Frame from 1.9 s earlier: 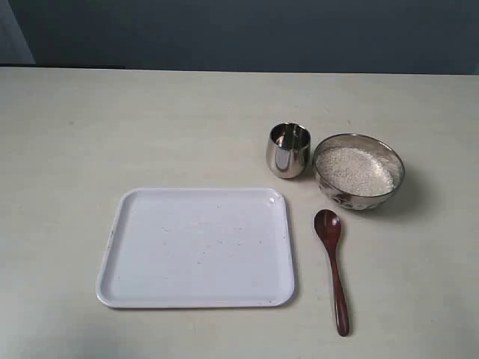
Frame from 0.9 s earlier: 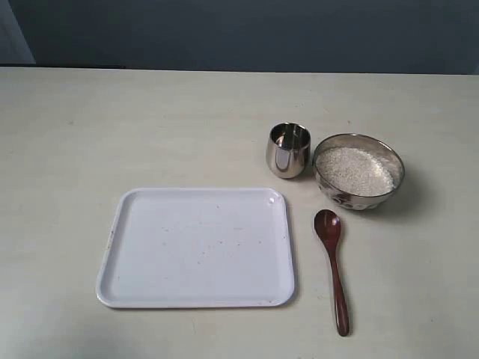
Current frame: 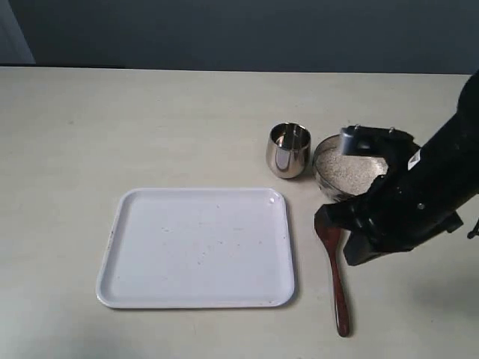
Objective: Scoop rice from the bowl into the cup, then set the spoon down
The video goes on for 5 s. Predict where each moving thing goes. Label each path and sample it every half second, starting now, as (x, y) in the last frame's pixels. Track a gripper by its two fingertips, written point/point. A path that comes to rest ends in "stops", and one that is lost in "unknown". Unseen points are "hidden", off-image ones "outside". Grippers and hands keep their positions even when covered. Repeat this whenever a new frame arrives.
dark red wooden spoon: (333, 268) (333, 268) (333, 268) (333, 268) (333, 271) (364, 197) (412, 140) (422, 130) (412, 138) (401, 143) (402, 147)
robot's right gripper: (348, 258)/(348, 258) (317, 280)/(354, 279) (322, 302)/(349, 301) (321, 308)/(351, 308) (332, 315)/(346, 315) (376, 244)/(389, 239) (459, 149)/(467, 136) (461, 149)/(463, 136) (458, 145)/(458, 132) (435, 137)/(432, 125) (439, 142)/(436, 129)

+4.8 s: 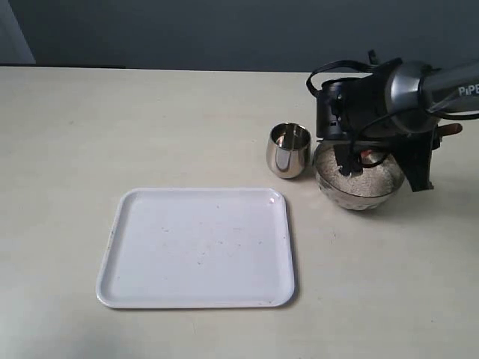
dark red wooden spoon: (400, 144) (397, 150) (389, 159) (389, 167) (390, 169) (390, 171) (393, 175) (389, 174) (391, 175) (393, 178) (392, 179)
robot's right gripper: (437, 141)/(434, 128) (436, 147)/(433, 134) (424, 159)/(420, 147) (424, 169)/(420, 157) (423, 170)/(420, 157) (424, 172)/(420, 160) (427, 175)/(423, 163) (418, 181)/(416, 169) (429, 189)/(429, 177) (428, 193)/(428, 181) (427, 195)/(427, 183)

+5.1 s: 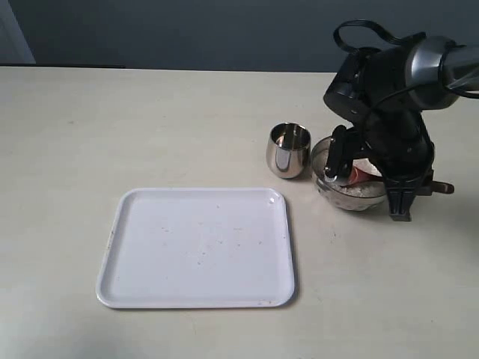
dark red wooden spoon: (391, 179) (387, 184) (393, 185) (396, 184) (397, 182) (397, 177) (405, 174) (408, 167) (406, 166) (398, 153) (385, 140)
robot's right gripper: (426, 195)/(427, 183) (418, 207)/(421, 195) (429, 210)/(433, 199) (425, 218)/(430, 207) (429, 209)/(433, 199) (431, 204)/(436, 192) (439, 201)/(444, 190) (444, 191)/(449, 179) (443, 191)/(448, 180) (438, 195)/(444, 184) (415, 177)/(421, 167)

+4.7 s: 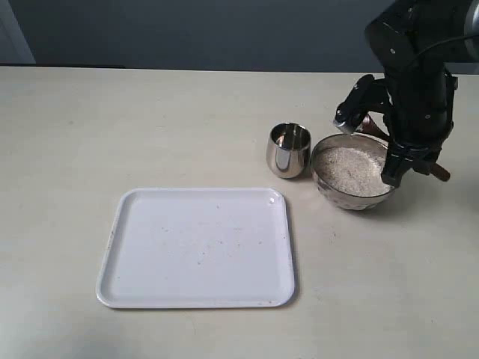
dark red wooden spoon: (393, 144) (380, 138) (368, 135) (359, 126) (341, 131) (331, 128) (327, 123) (331, 126) (333, 130) (333, 127) (344, 122)
robot's right gripper: (426, 174)/(432, 164) (411, 168)/(417, 158) (394, 166)/(400, 157) (388, 152)/(394, 143) (371, 161)/(376, 151) (360, 145)/(365, 135) (357, 139)/(361, 128) (361, 137)/(365, 126) (361, 134)/(364, 123) (364, 123)/(366, 111) (386, 120)/(387, 107)

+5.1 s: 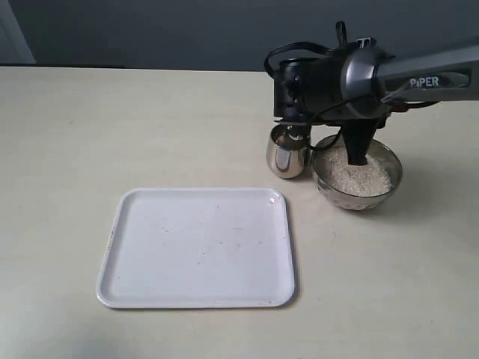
dark red wooden spoon: (344, 120) (303, 142) (263, 163) (243, 185) (237, 210) (206, 202) (204, 220) (215, 216) (222, 208) stops
robot's right gripper: (385, 115)/(386, 102) (354, 141)/(359, 129) (289, 198)/(297, 188) (263, 228)/(271, 218) (262, 255)/(270, 247) (217, 246)/(226, 237) (223, 252)/(232, 244) (225, 252)/(236, 240) (233, 217)/(244, 205) (236, 218)/(246, 207) (241, 206)/(241, 206)

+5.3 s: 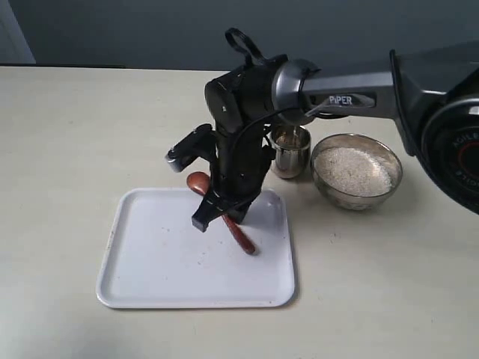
dark red wooden spoon: (219, 211) (212, 214) stops
robot's right gripper: (234, 219)/(234, 219) (226, 230)/(226, 230) (215, 103)/(215, 103) (251, 186)/(251, 186) (223, 138)/(223, 138) (223, 138)/(223, 138) (290, 77)/(290, 77) outside outside outside outside

